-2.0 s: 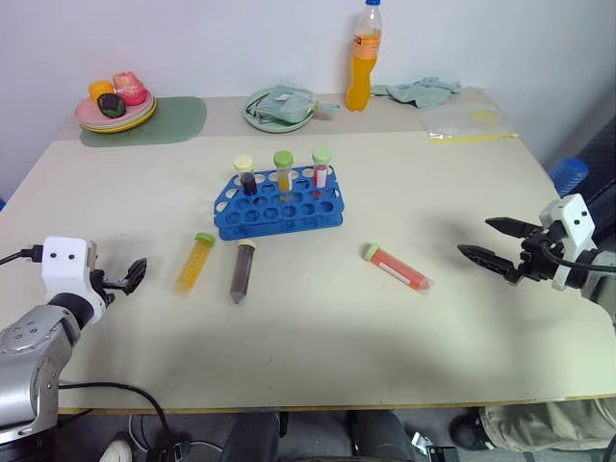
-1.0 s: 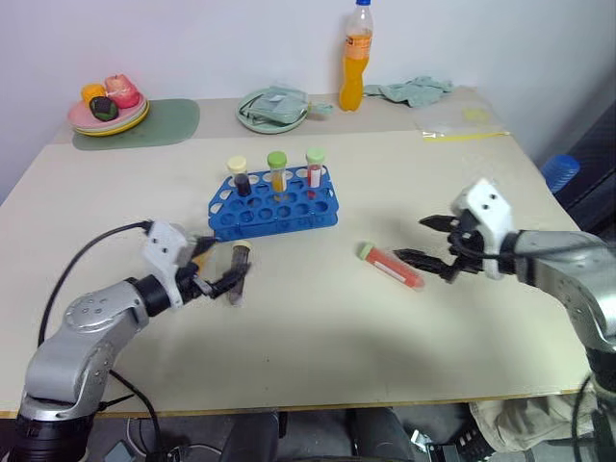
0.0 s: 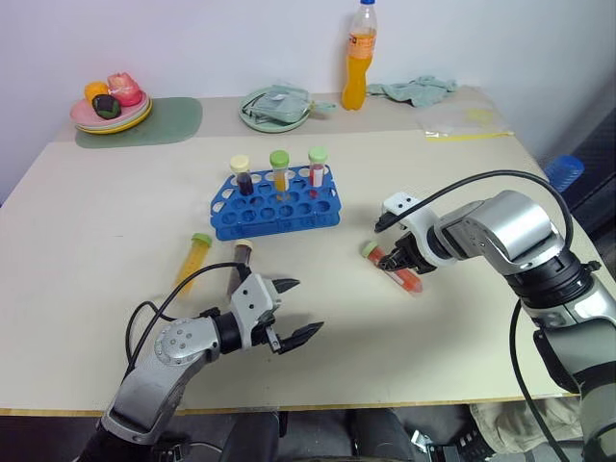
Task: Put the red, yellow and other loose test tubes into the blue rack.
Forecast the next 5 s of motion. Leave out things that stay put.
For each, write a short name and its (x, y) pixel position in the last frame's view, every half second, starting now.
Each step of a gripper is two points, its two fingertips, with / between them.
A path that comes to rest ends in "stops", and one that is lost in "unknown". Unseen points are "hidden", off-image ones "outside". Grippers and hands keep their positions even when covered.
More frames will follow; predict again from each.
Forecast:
red test tube with green cap: (392, 269) (329, 160) (315, 170) (312, 179) (311, 182) (316, 196) (314, 198) (315, 198) (317, 197) (318, 197) (323, 197)
yellow test tube with green cap: (192, 265) (192, 265) hidden hidden hidden hidden hidden (185, 266) (187, 266) (181, 265) (171, 164)
left gripper: (300, 282)/(324, 322) (251, 240)/(285, 263) (227, 224)/(263, 244) (225, 222)/(262, 242) (226, 220)/(263, 241) (219, 211)/(257, 232) (219, 216)/(257, 235) (205, 229)/(239, 246) (172, 239)/(205, 258) (167, 262)/(184, 273) (159, 178)/(182, 179)
right gripper: (378, 266)/(375, 230) (317, 156)/(338, 145) (305, 160)/(324, 158) (303, 169)/(321, 167) (298, 177)/(320, 167) (315, 167)/(352, 149) (333, 218)/(360, 189) (327, 263)/(345, 224) (322, 273)/(340, 233) (322, 279)/(340, 239) (320, 278)/(337, 238)

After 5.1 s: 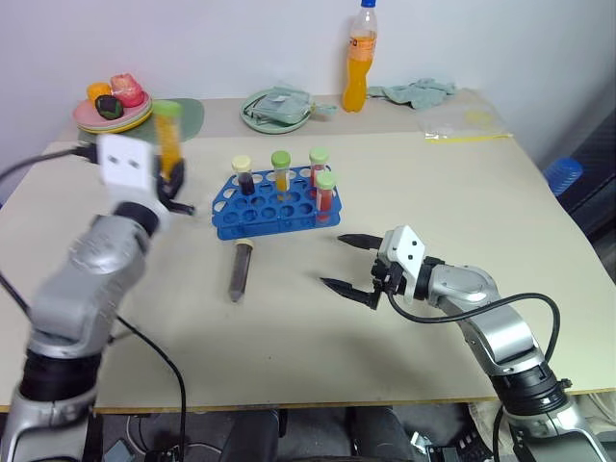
yellow test tube with green cap: (169, 144) (248, 167) (279, 176) (292, 182) (291, 186) (288, 192) (285, 199) stops
dark test tube with cream cap: (240, 270) hidden hidden hidden hidden hidden (203, 270) (196, 263) (176, 246) hidden (248, 187)
left gripper: (158, 162)/(182, 160) (237, 178)/(257, 183) (268, 185)/(286, 188) (280, 190)/(299, 192) (279, 194)/(299, 197) (254, 192)/(282, 193) (194, 177)/(244, 179) (159, 205)/(207, 208) (160, 226)/(185, 226) (159, 175)/(179, 176) (238, 175)/(259, 180)
right gripper: (320, 278)/(337, 238) (317, 272)/(336, 234) (316, 269)/(337, 232) (315, 268)/(336, 232) (314, 270)/(335, 233) (312, 272)/(332, 234) (311, 272)/(331, 234) (309, 276)/(329, 238) (310, 286)/(326, 245) (307, 287)/(323, 246) (300, 284)/(317, 242)

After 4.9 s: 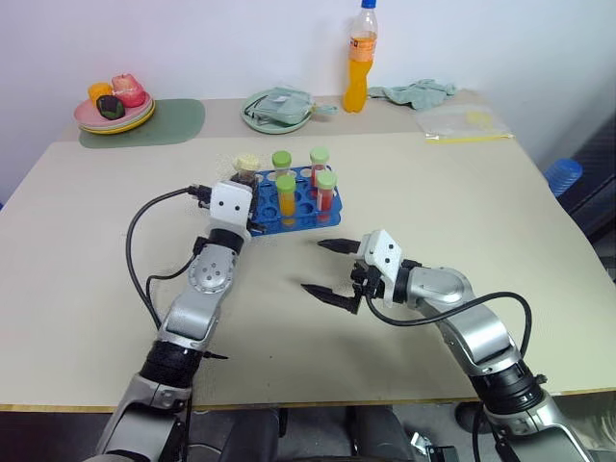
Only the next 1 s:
dark test tube with cream cap: (246, 187) (254, 186) (244, 205)
left gripper: (237, 175)/(257, 180) (244, 175)/(265, 179) (224, 174)/(271, 184)

